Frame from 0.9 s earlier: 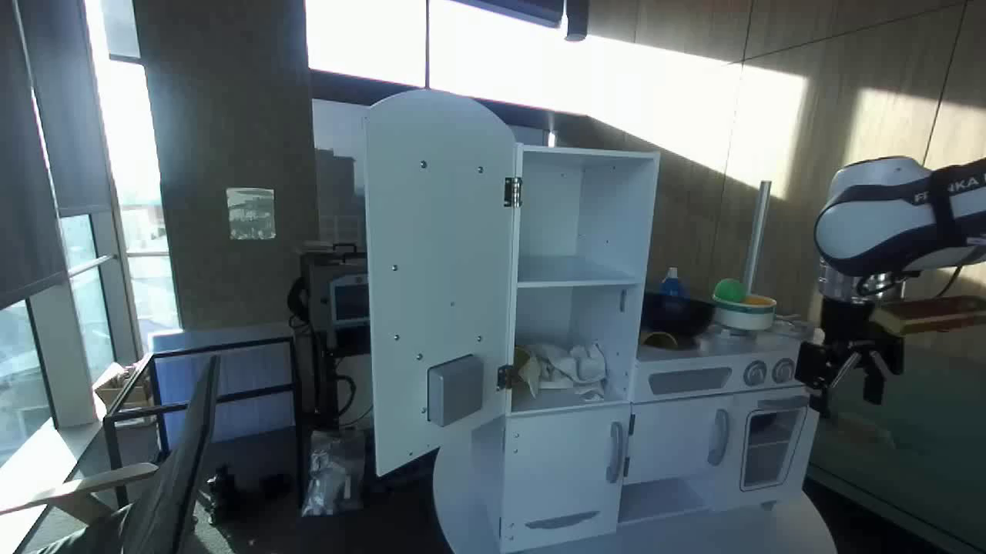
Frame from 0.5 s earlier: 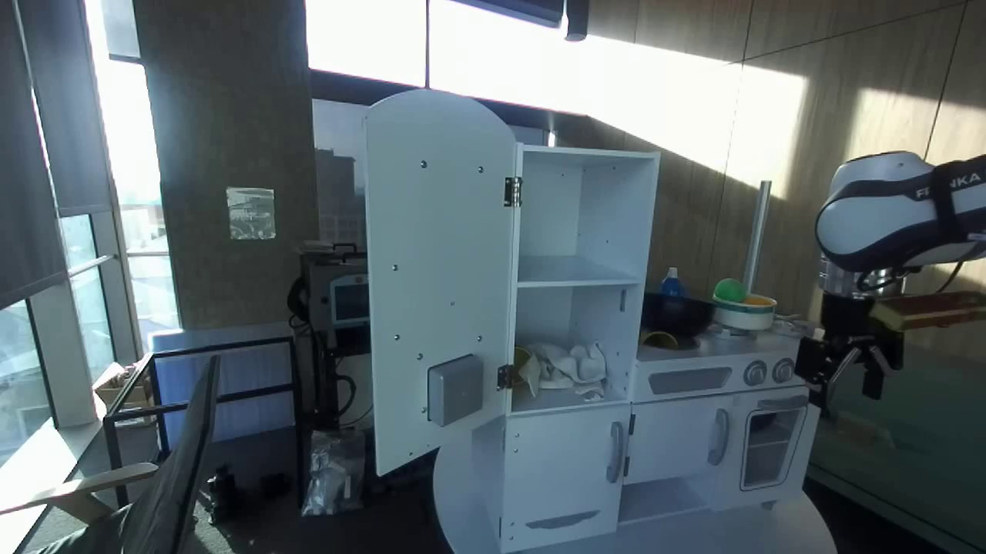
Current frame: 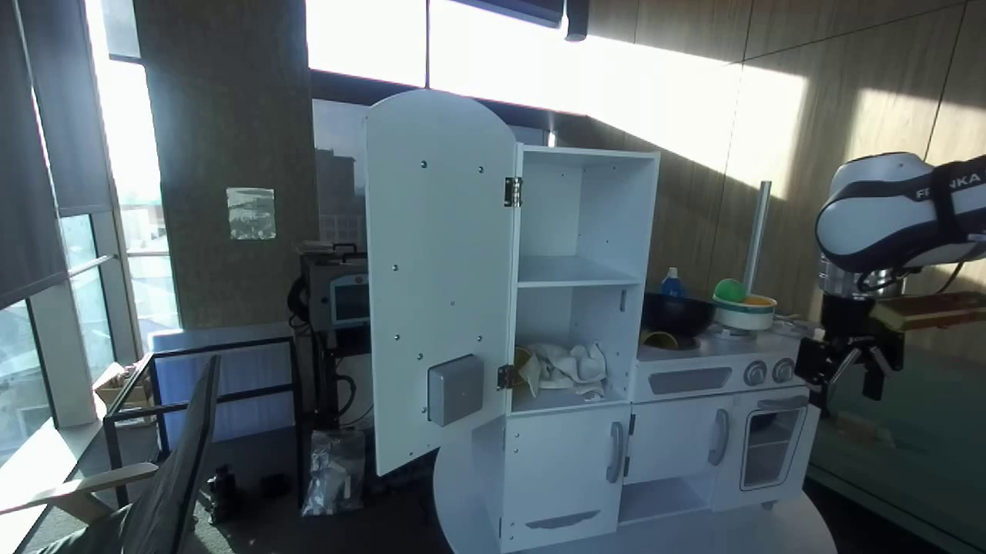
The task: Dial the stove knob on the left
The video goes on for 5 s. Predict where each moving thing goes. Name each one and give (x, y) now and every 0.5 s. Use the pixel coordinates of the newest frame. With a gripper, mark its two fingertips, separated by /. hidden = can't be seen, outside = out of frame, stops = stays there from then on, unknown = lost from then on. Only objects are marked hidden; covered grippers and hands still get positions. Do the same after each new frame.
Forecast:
gripper: (871, 397)/(821, 406) (868, 428)/(818, 431) (838, 416)/(791, 403) (816, 396)/(776, 380) (806, 400)/(769, 389) (783, 386)/(749, 379) (771, 390)/(743, 374) (767, 382)/(742, 366) (769, 374)/(741, 364) (770, 378)/(746, 372) (763, 379)/(750, 377)

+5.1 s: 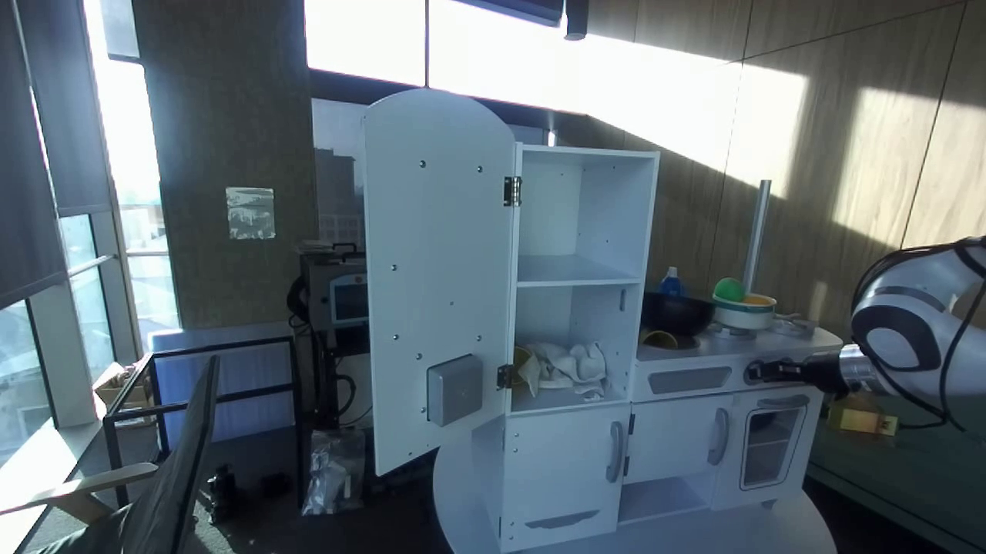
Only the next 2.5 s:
gripper: (763, 379)/(750, 377) (763, 377)/(750, 378) (763, 376)/(749, 379) (759, 372)/(746, 377) (800, 354)/(770, 368) (812, 384)/(778, 402)

